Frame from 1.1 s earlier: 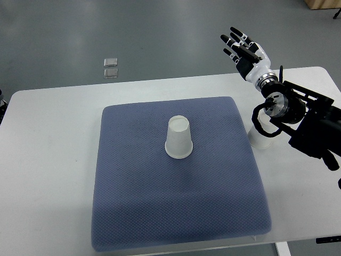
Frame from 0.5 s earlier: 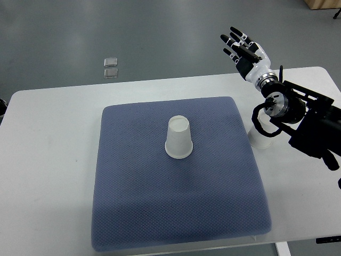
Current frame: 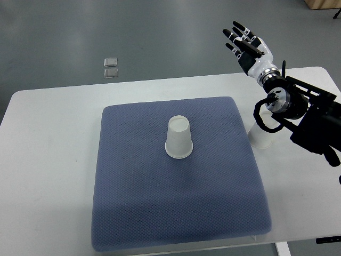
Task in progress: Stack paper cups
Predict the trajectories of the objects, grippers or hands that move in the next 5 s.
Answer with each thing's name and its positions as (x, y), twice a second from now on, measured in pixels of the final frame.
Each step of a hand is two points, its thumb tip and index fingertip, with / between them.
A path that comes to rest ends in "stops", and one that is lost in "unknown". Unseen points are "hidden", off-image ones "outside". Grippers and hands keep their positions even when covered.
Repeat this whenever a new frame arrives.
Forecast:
white paper cup: (264, 131) (264, 131) (264, 131) (264, 131) (264, 131) (264, 131) (263, 126) (259, 113) (237, 105) (192, 103) (184, 111)
five-fingered robot hand: (224, 31)/(234, 22) (232, 23)/(242, 6) (248, 51)/(248, 34) (268, 105)/(252, 90) (276, 132)/(255, 118) (275, 138)/(256, 125) (270, 133)/(253, 122) (263, 119)/(248, 109) (240, 109)/(225, 101) (197, 108)/(179, 101) (190, 114)/(171, 107)

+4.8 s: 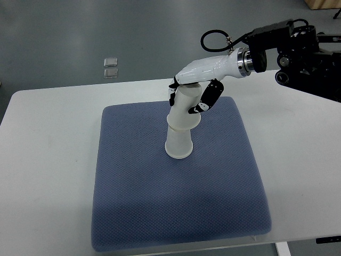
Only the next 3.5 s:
white paper cup: (185, 107) (183, 116) (180, 126) (179, 135) stops
five-fingered robot hand: (190, 111)/(172, 105) (191, 118)/(170, 110) (192, 124)/(168, 114) (191, 115)/(167, 102) (183, 54)/(166, 28) outside (239, 0)/(248, 0) (232, 14)/(241, 8)

